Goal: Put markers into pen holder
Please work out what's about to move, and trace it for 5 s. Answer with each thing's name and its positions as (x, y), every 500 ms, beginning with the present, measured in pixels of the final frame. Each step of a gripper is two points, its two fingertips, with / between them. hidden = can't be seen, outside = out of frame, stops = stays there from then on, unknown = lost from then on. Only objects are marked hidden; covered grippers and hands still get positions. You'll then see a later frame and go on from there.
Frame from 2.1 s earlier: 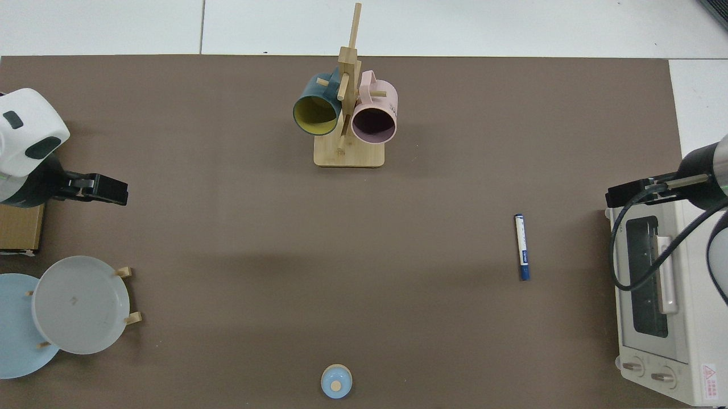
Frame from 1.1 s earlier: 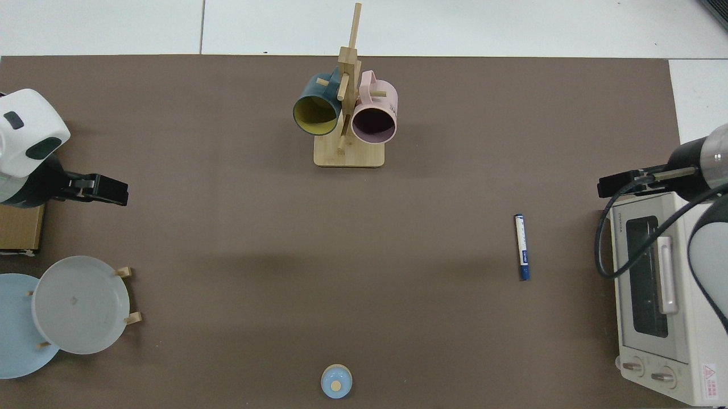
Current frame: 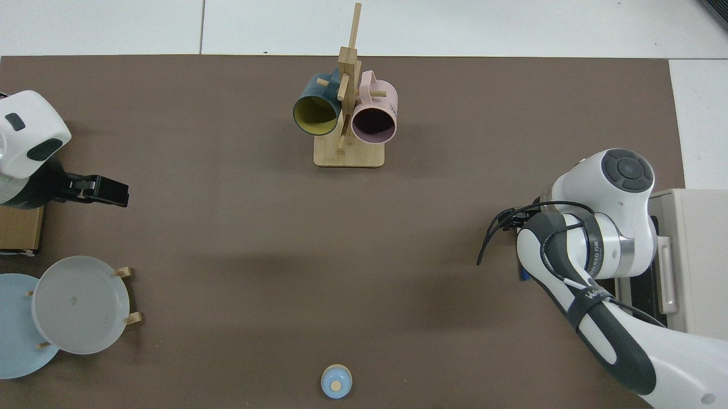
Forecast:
white marker with blue cap: (522, 247) (522, 247) (522, 247) (522, 244) (497, 234) (429, 222) (359, 208) (326, 201) (318, 204) (309, 213) (309, 215)
robot's left gripper: (124, 200)/(67, 197) (124, 208)/(68, 197) (121, 220)/(73, 195) (116, 228)/(81, 187) (116, 230)/(94, 181) (129, 233)/(112, 180) (196, 242)/(187, 184) (237, 230)/(229, 167) (275, 225)/(267, 163) (297, 227)/(289, 170) (294, 243)/(286, 203)
robot's right gripper: (545, 227)/(506, 227) (544, 228)/(505, 227) (537, 230)/(509, 229) (524, 229)/(517, 228) (513, 215)/(506, 211) (454, 215)/(450, 206) (370, 214)/(370, 204) (343, 214)/(344, 204) (342, 216)/(343, 206) (330, 229)/(330, 219) (331, 229)/(331, 219)

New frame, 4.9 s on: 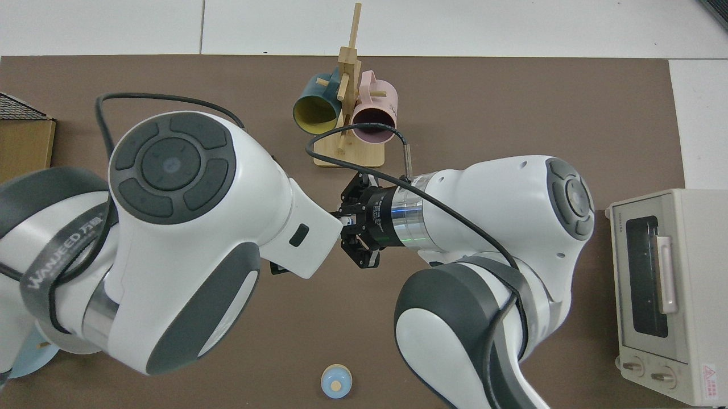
white marker with blue cap: (309, 215) (307, 215) (279, 214) (187, 203) (91, 198) hidden hidden hidden hidden hidden hidden
robot's left gripper: (295, 246)/(285, 196) (292, 232)/(290, 220) (271, 229)/(268, 218) (172, 218)/(168, 208) (14, 215)/(9, 205) outside outside outside outside outside outside
robot's right gripper: (331, 229)/(331, 219) (331, 229)/(331, 219) (369, 261)/(355, 207) (501, 234)/(462, 196) (612, 216)/(560, 211) (678, 240)/(622, 245) (695, 239)/(638, 244) (678, 209)/(618, 217) stops

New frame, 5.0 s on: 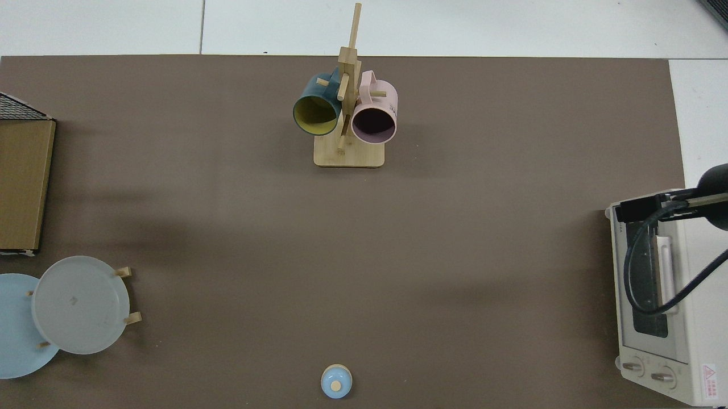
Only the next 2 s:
robot's left gripper: outside (53, 186)/(24, 143) (135, 181)/(90, 165) (136, 178)/(83, 173) (96, 207)/(36, 205)

